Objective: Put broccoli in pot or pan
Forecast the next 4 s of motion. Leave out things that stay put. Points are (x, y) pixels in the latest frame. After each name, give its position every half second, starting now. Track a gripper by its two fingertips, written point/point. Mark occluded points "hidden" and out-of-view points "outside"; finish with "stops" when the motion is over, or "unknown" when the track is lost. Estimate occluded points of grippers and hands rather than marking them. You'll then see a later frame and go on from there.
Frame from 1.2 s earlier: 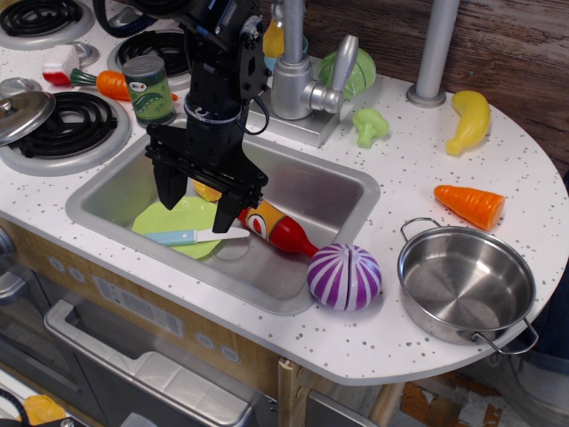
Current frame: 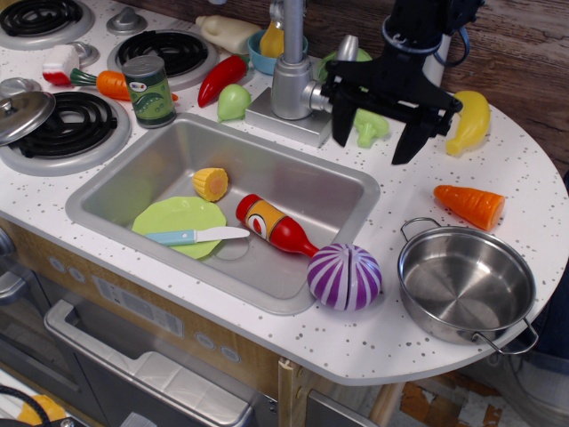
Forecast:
green toy broccoli: (370, 126) (370, 126) (372, 126) (377, 126) (378, 125) (376, 143) (405, 119) (422, 195) (447, 258)
black robot gripper: (341, 145)/(397, 164) (350, 120)/(398, 139) (349, 120)/(394, 140) (351, 126)/(393, 145) (358, 124)/(396, 140) (355, 141)/(395, 159) (378, 117)/(429, 138) (393, 196)/(450, 211) (402, 248)/(466, 259)

